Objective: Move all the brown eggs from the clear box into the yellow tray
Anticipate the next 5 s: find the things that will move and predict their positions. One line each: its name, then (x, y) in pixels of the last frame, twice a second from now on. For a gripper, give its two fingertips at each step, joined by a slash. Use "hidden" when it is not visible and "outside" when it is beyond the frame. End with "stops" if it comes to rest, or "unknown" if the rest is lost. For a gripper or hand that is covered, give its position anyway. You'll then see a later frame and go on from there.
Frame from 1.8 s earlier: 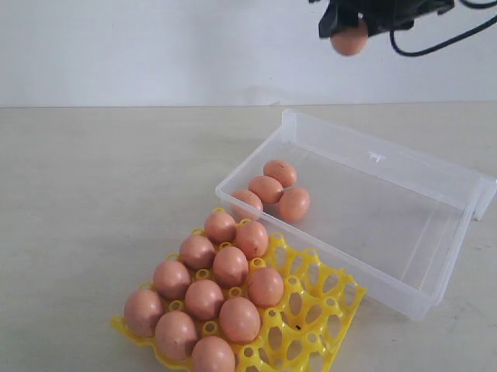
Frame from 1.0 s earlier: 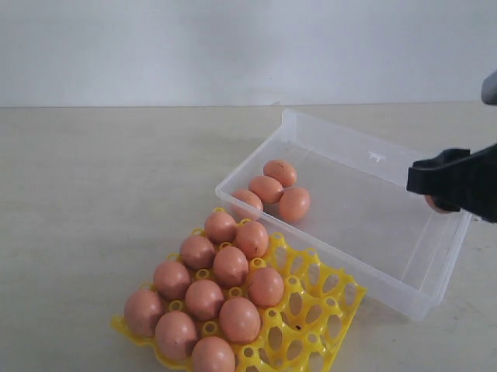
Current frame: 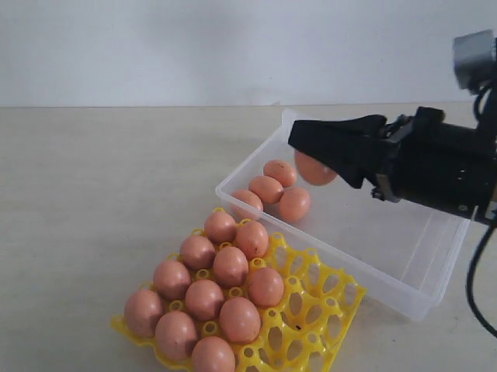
brown egg: (315, 163) (288, 193) (294, 231) (290, 247) (290, 245) (283, 255) stops
robot's right gripper: (292, 131)/(311, 135) (249, 172)/(264, 174) (271, 217)/(291, 210) (264, 240)/(281, 231) (264, 234)/(281, 225) (263, 239)/(282, 228) (253, 194)/(270, 189) (273, 78)/(273, 78) (379, 86)/(380, 86) (295, 119)/(295, 119) (422, 50)/(422, 49)

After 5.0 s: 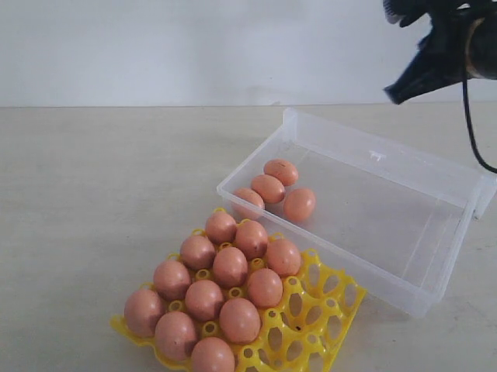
brown egg: (299, 204) (299, 204) (299, 204) (299, 204) (299, 204) (299, 204) (299, 205) (328, 186) (356, 119) (307, 124) (230, 177)
robot's right gripper: (422, 50)/(422, 49) (398, 146)/(398, 146) (304, 182)/(332, 189) (278, 169)/(312, 194) (285, 179)/(317, 203) (286, 178)/(318, 203) (287, 200)/(312, 220) (299, 196)/(324, 211) (339, 106)/(370, 113) (294, 129)/(327, 115) (214, 223)/(226, 172)

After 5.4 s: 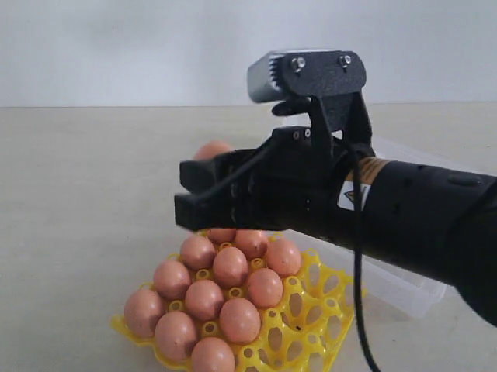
brown egg: (283, 257) (283, 257) (283, 257) (282, 256) (282, 252) (279, 249) (279, 249) (279, 244) hidden hidden (277, 239)
brown egg: (215, 165) (85, 171) (180, 273) (235, 344) (229, 367) (231, 368) (232, 366) (232, 357) hidden (242, 356) (242, 356)
yellow egg tray: (242, 305) (242, 305) (242, 305) (242, 303) (240, 298) (238, 296) (238, 295) (238, 290) (238, 286) stops
robot's right gripper: (183, 173)/(222, 162) (50, 164)/(86, 159) (183, 335)/(192, 301) outside outside outside/(232, 360) outside/(229, 361) outside/(232, 348) outside/(229, 335) (189, 357)/(213, 314) (167, 250)/(180, 232)

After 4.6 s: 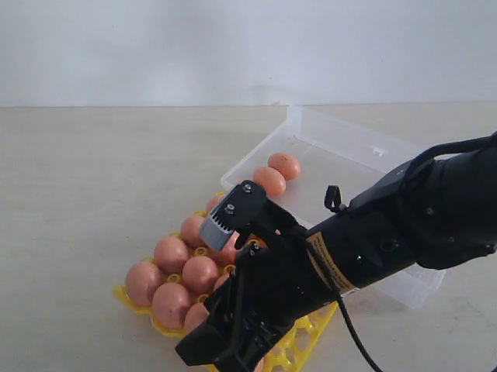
brown egg: (284, 166) (284, 166) (284, 166) (284, 166) (284, 166) (284, 166) (287, 166) (291, 160) (293, 145) (304, 92) (245, 55)
robot's right gripper: (182, 359)/(207, 316) (173, 200)/(175, 197) (237, 37)/(237, 36) (329, 102)/(329, 102) (289, 159)/(296, 156) (268, 143)/(289, 130) (270, 167)/(289, 154) (273, 175)/(290, 163) (270, 146)/(293, 144) (291, 98)/(316, 107) outside/(204, 9)

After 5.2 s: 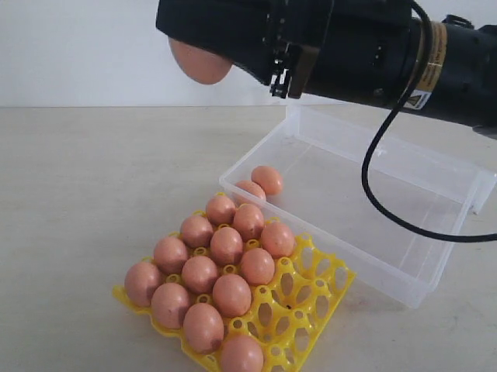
brown egg: (201, 51) (244, 179) (265, 283) (276, 317) (234, 284) (237, 291) (250, 296) hidden hidden (266, 319) (266, 319)
robot's right gripper: (160, 10)/(177, 23) (212, 160)/(225, 166) (229, 271)/(242, 265) (242, 319)/(258, 298) (205, 293)/(225, 270) (211, 307)/(231, 283) (225, 309)/(246, 286) (223, 311)/(249, 284) (212, 151)/(238, 145) (295, 90)/(296, 90) (267, 169)/(286, 152)

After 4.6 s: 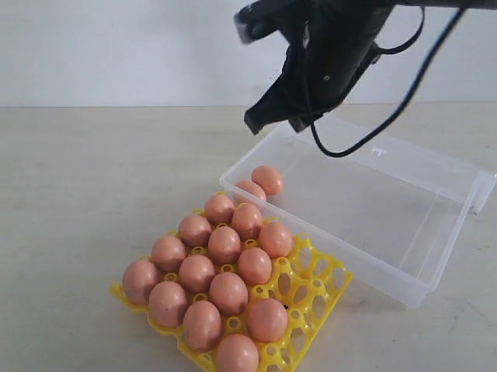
brown egg: (267, 180) (270, 178) (274, 177) (274, 174) (273, 170) (279, 142) (313, 163) (287, 230) (265, 274) (273, 271) (280, 269)
robot's right gripper: (295, 120)/(297, 119) (263, 175)/(284, 156) (255, 173)/(277, 155) (262, 178)/(282, 164) (261, 176)/(282, 165) (260, 142)/(287, 139) (307, 141)/(338, 143) (270, 253)/(296, 238) (243, 261)/(269, 248) (275, 264)/(303, 251) (265, 278)/(292, 265)

